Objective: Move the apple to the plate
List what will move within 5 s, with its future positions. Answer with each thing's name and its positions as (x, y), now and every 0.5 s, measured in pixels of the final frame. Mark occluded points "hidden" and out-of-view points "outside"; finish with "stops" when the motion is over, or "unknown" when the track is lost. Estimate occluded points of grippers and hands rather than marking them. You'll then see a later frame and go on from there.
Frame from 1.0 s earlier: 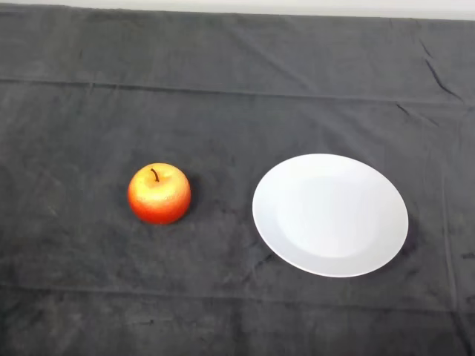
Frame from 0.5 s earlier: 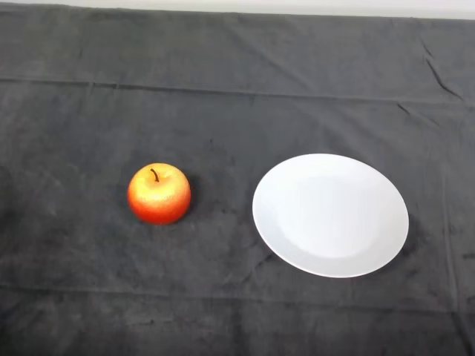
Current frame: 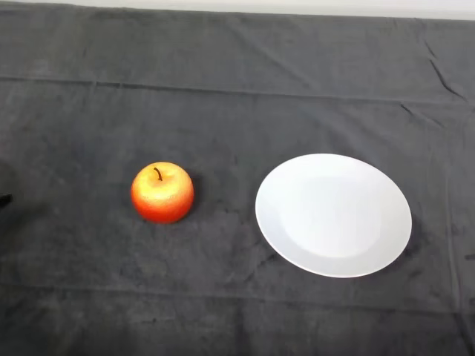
red and yellow apple: (160, 193) (160, 193) (160, 193) (160, 193) (165, 190) (170, 191) (172, 164) (215, 147) (258, 168) (278, 185) (292, 193)
robot's left hand: outside (46, 137) (123, 118) (162, 169) (175, 184) (193, 182) (200, 166) (244, 153) (286, 178) (305, 197) (305, 183)

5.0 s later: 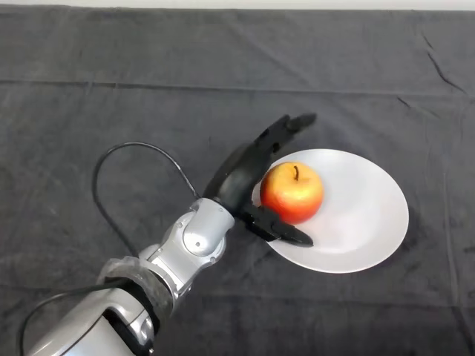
robot's left hand: (305, 183) (275, 157) (190, 70) (56, 3) outside outside outside outside outside outside outside

